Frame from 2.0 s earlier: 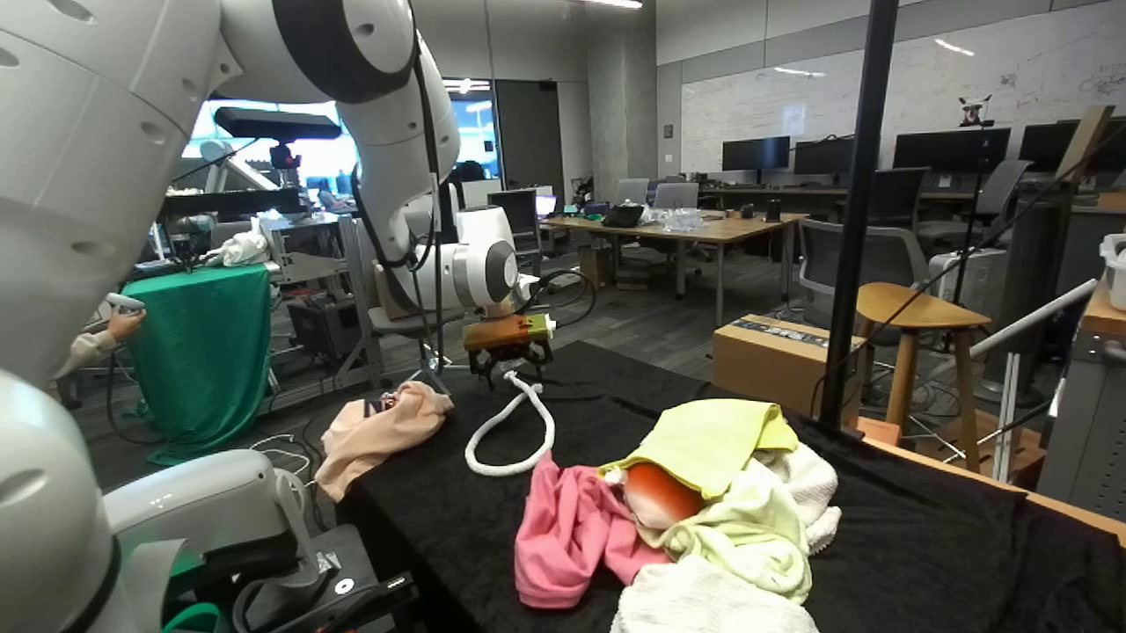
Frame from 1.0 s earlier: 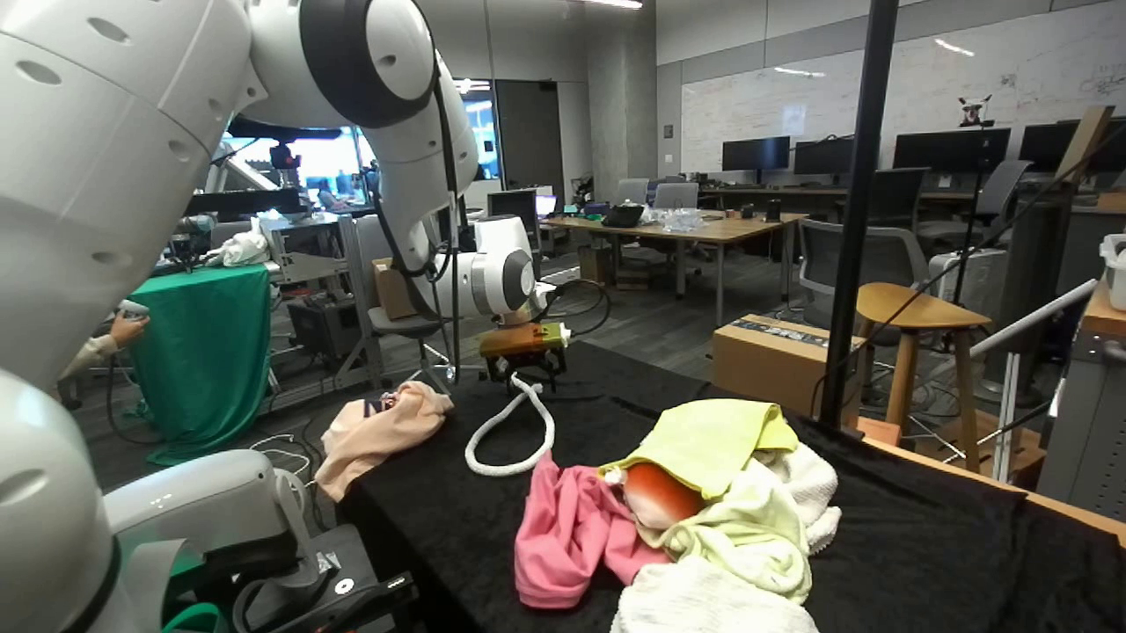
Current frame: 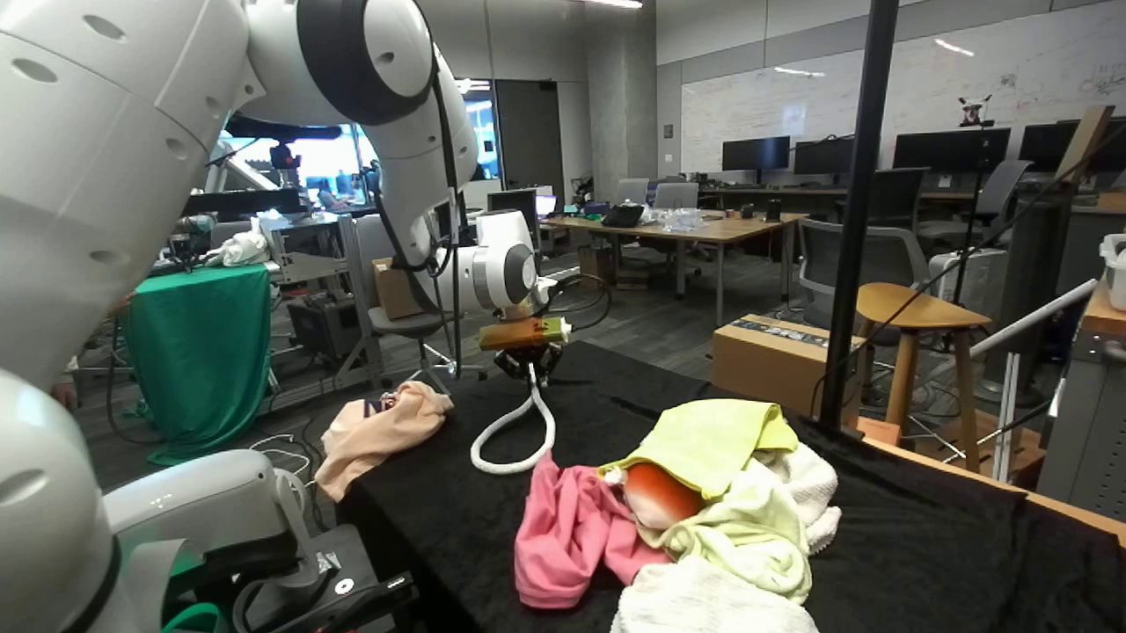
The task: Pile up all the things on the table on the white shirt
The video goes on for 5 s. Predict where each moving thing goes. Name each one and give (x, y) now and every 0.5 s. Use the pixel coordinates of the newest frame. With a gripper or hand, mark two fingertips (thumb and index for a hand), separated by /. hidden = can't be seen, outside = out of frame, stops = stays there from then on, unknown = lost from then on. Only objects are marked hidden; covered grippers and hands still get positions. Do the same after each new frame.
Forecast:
white rope loop: (517, 426) (532, 407) (596, 390) (643, 403) (690, 415) (633, 457) (632, 460) (632, 468) stops
human hand on the left: outside outside (51, 262)/(63, 269) outside outside outside outside (45, 270)/(67, 277) (61, 281)/(84, 288) (75, 291)/(99, 299) (80, 296)/(102, 308)
human hand on the right: (63, 399)/(72, 406) (76, 399)/(85, 407) (79, 401)/(90, 410) (77, 407)/(88, 416) (76, 413)/(86, 422) (76, 413)/(87, 422) (78, 411)/(88, 419) (81, 407)/(90, 416) (84, 404)/(94, 411) stops
gripper: (539, 390)/(533, 391) (549, 354)/(544, 355) (620, 325)/(614, 326) (748, 326)/(740, 327) (743, 401)/(735, 401) (676, 447)/(655, 443) (681, 432)/(631, 425) (667, 385)/(617, 386) (612, 363)/(567, 367) (520, 393)/(479, 389) (470, 411)/(434, 398)

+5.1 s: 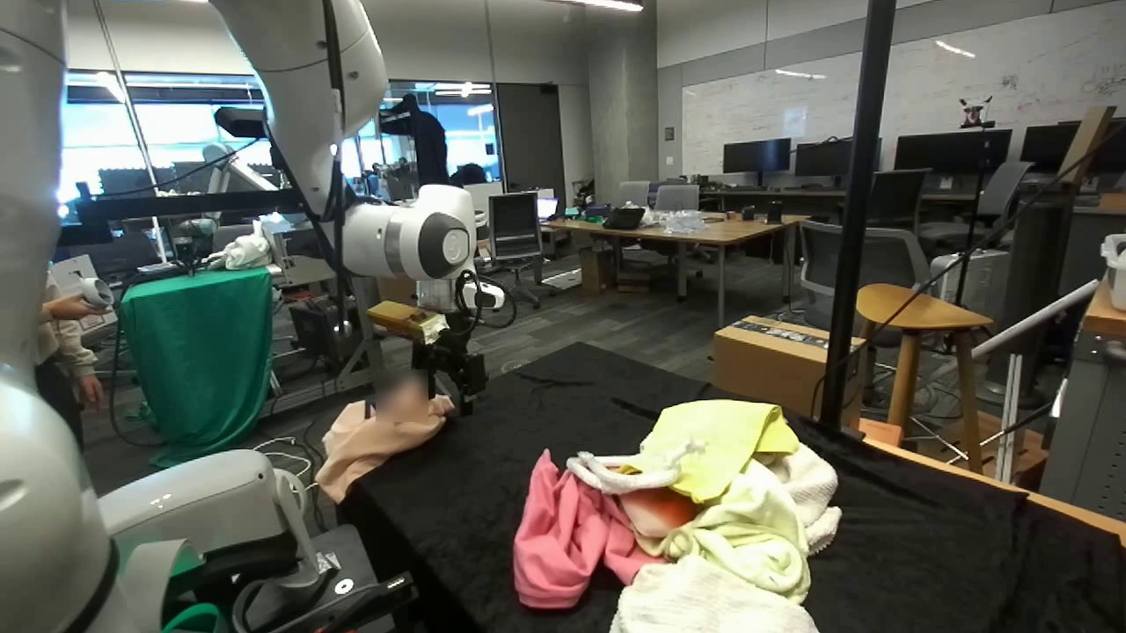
gripper: (466, 412)/(431, 399) (451, 425)/(421, 404) (444, 429)/(417, 404) (442, 413)/(417, 385) (423, 401)/(399, 368) (416, 406)/(392, 374) (404, 418)/(379, 386) (401, 427)/(377, 396) (413, 431)/(387, 405) (413, 432)/(390, 411) (405, 429)/(397, 421)

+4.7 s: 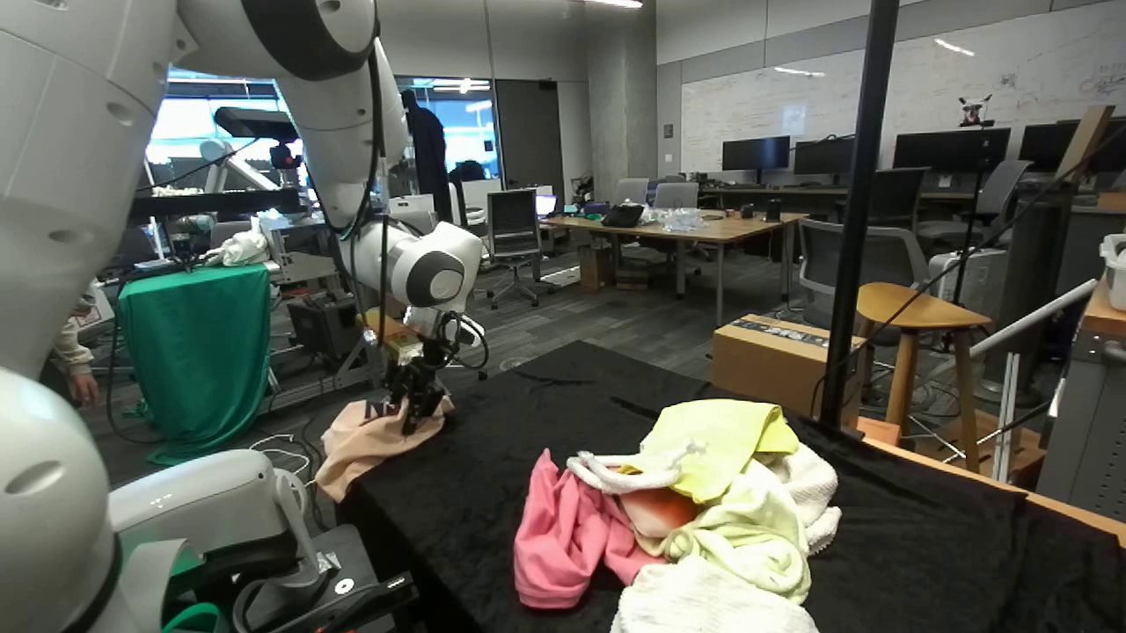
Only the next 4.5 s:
peach printed shirt: (378, 436) (382, 436) (416, 426) (497, 408) (572, 386) (636, 387) (648, 399) (655, 415) stops
gripper: (408, 431)/(393, 417) (407, 425)/(403, 421) (438, 410)/(433, 406) (509, 366)/(504, 361) (586, 338)/(580, 332) (647, 337)/(641, 331) (661, 357)/(656, 350) (678, 383)/(652, 353) (625, 381)/(590, 345) (526, 335)/(498, 307)

